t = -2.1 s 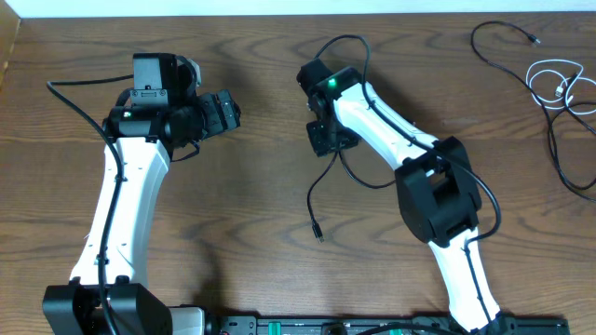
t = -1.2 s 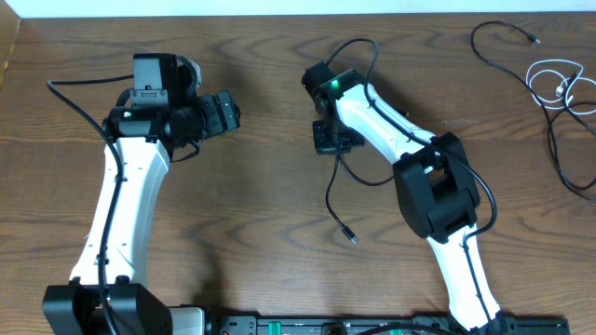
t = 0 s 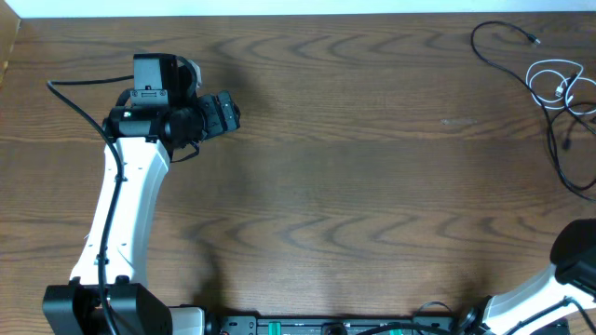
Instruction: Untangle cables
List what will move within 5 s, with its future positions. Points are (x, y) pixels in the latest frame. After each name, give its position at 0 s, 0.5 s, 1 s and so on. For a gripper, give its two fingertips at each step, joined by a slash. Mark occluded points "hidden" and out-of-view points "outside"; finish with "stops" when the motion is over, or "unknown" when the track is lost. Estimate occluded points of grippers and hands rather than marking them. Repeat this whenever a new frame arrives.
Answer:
short black cable: (579, 127) (583, 183) (572, 174) (572, 175) (574, 176) (574, 176) (574, 176) hidden (574, 176) stops
robot's right gripper: outside outside outside (535, 63)/(591, 80) (466, 105)/(522, 110) (466, 108)/(521, 115) (468, 82)/(529, 81) (454, 134)/(513, 125) (438, 184)/(491, 176) (433, 191)/(484, 183) (433, 191)/(485, 183)

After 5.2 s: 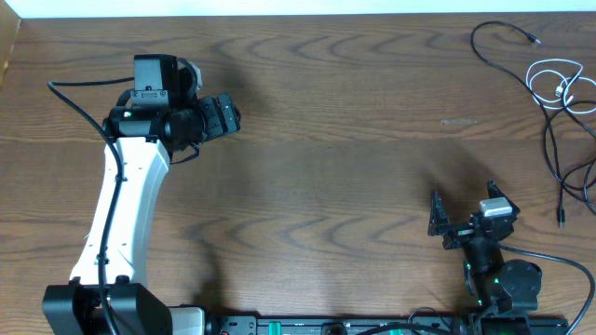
robot's left gripper: (198, 126)/(238, 114) (198, 126)/(238, 114) (190, 127)/(233, 114) (164, 114)/(213, 102) (157, 142)/(208, 136) (164, 179)/(212, 174) (168, 188)/(215, 184) stops

